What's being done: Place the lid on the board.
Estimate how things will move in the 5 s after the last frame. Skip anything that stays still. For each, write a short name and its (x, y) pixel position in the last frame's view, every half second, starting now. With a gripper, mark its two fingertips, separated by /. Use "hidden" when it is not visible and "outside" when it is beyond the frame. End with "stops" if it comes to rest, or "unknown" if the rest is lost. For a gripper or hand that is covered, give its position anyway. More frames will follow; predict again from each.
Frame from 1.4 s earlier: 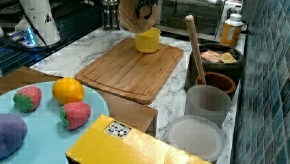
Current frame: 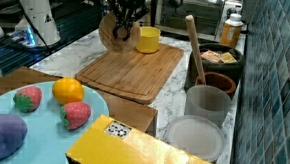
round wooden lid with knob: (120, 32) (110, 29) (107, 33) (114, 45) (121, 57) (119, 66) (118, 72) stops
black robot gripper: (116, 38)/(125, 40) (104, 31)/(114, 33) (100, 33)/(111, 34) (108, 45)/(118, 47) (116, 58)/(126, 59) (108, 59)/(127, 64) (103, 58)/(130, 65) (106, 54)/(134, 60) (106, 52)/(135, 59) stops

